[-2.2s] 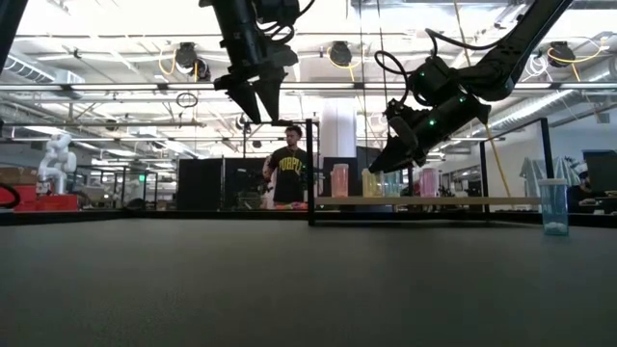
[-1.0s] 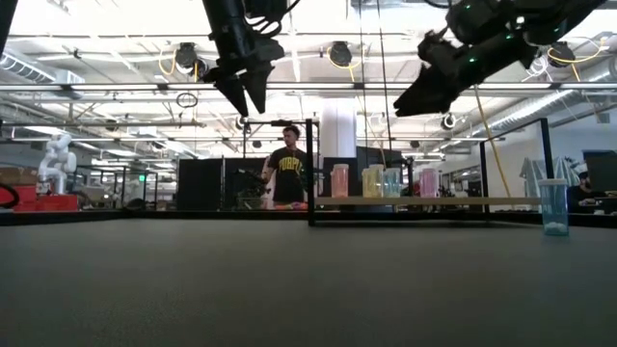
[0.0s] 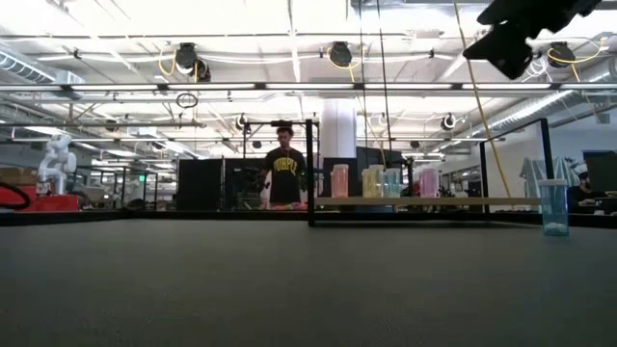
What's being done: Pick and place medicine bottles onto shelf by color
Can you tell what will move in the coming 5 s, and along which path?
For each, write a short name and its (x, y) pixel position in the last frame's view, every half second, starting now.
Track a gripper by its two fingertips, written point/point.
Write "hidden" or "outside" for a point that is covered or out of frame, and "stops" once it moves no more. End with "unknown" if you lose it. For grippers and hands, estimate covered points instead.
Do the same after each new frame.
blue medicine bottle: (554, 207) (554, 207) (554, 207) (554, 207) (554, 207) (550, 201) (536, 183) (467, 166) (406, 171) (403, 181) (404, 181)
left gripper: outside outside outside outside outside (372, 12)/(366, 0) (371, 13)/(366, 0) (356, 50)/(367, 33) (340, 86)/(364, 67) (337, 93)/(357, 78) (334, 98)/(353, 83)
right gripper: (463, 53)/(477, 19) outside outside (560, 136)/(586, 126) (549, 165)/(568, 165) (537, 180)/(549, 186) (524, 162)/(532, 168) (460, 149)/(467, 152) (399, 157)/(405, 159) (396, 170)/(402, 172) (397, 170)/(402, 172)

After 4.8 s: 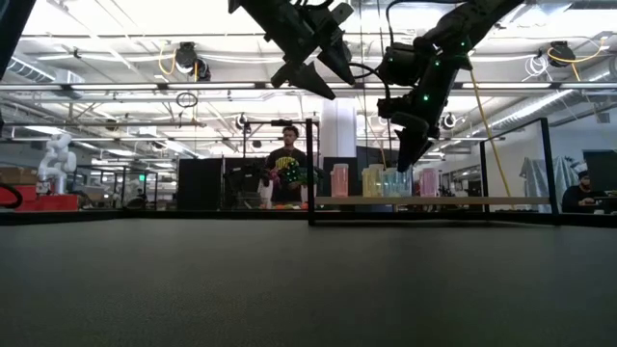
left gripper: (334, 98)/(353, 83) (334, 98)/(353, 83) (339, 93)/(356, 75) (365, 77)/(374, 60) (421, 45)/(415, 34) (499, 19)/(485, 12) (583, 52)/(567, 47) outside outside outside outside
right gripper: (397, 171)/(403, 172) (395, 170)/(401, 172) (415, 141)/(426, 146) (427, 124)/(441, 131) outside outside outside outside outside outside outside

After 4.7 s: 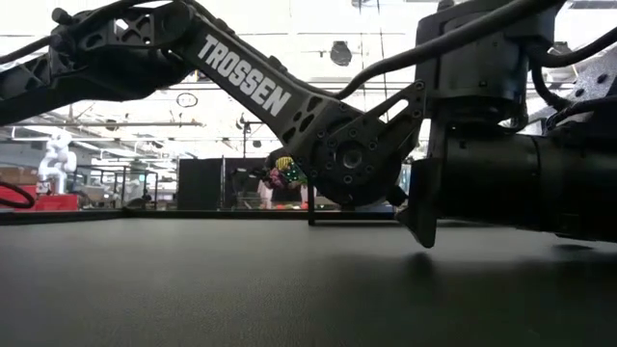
pink medicine bottle: hidden hidden hidden hidden (597, 8) (601, 6) (604, 3) (605, 2) hidden (569, 2) (466, 60)
left gripper: outside outside outside outside (607, 0)/(590, 1) (610, 0)/(593, 0) outside outside outside (532, 21)/(521, 10) (356, 38)/(375, 16)

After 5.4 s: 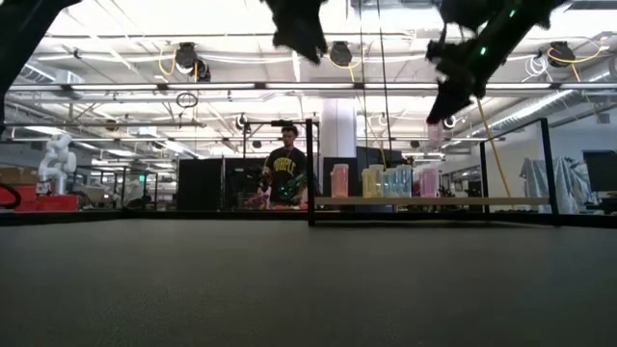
pink medicine bottle: (435, 134) (439, 175) (438, 181) stops
left gripper: (318, 63)/(326, 51) (286, 112)/(294, 101) (275, 105)/(283, 93) (281, 95)/(288, 82) (282, 61)/(289, 49) (277, 63)/(278, 54) (258, 105)/(251, 100) (232, 98)/(225, 94) (206, 91)/(198, 88) (183, 85)/(175, 82) (177, 83)/(170, 81)
right gripper: (427, 121)/(433, 124) (431, 162)/(435, 165) (430, 168)/(434, 171) (430, 163)/(436, 167) (429, 130)/(439, 138) (434, 78)/(445, 87) (448, 16)/(456, 20) (462, 17)/(470, 19) (476, 18)/(484, 18) (491, 21)/(498, 19) (540, 35)/(543, 7)

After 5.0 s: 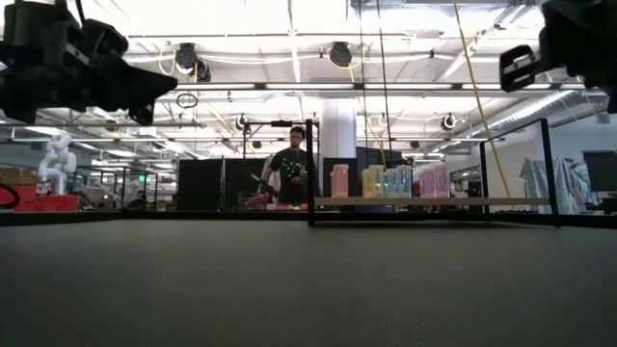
left gripper: (177, 83)/(170, 81) (160, 87)/(152, 84) (157, 83)/(149, 80) (153, 80)/(146, 77) (152, 91)/(145, 88) stops
right gripper: (540, 35)/(543, 7) (523, 43)/(549, 19) (501, 56)/(517, 43) (478, 68)/(485, 67) (477, 75)/(483, 73) stops

